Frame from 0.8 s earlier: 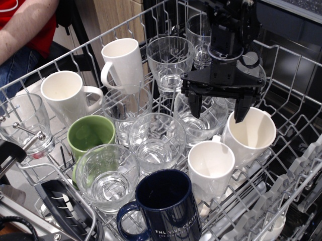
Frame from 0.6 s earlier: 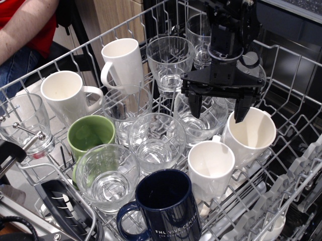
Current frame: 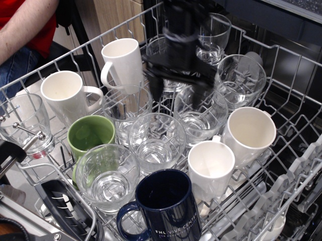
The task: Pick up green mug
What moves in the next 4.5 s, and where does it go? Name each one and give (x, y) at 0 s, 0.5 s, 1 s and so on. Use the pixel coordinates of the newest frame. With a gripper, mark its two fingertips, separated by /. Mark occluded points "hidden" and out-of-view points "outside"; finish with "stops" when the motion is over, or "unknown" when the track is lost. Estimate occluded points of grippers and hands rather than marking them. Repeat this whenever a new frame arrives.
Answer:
green mug: (93, 151) (93, 151) (93, 151) (93, 151) (93, 151) (93, 151) (93, 150) (94, 142) (88, 111) (89, 84)
black robot gripper: (156, 100)/(197, 108) (116, 93)/(146, 105) (87, 92)/(112, 106) (72, 99)/(93, 115) (67, 112)/(85, 129) (63, 123)/(79, 139) (69, 127)/(79, 136) (75, 122)/(79, 127) (71, 89)/(75, 94) (73, 61)/(76, 65)

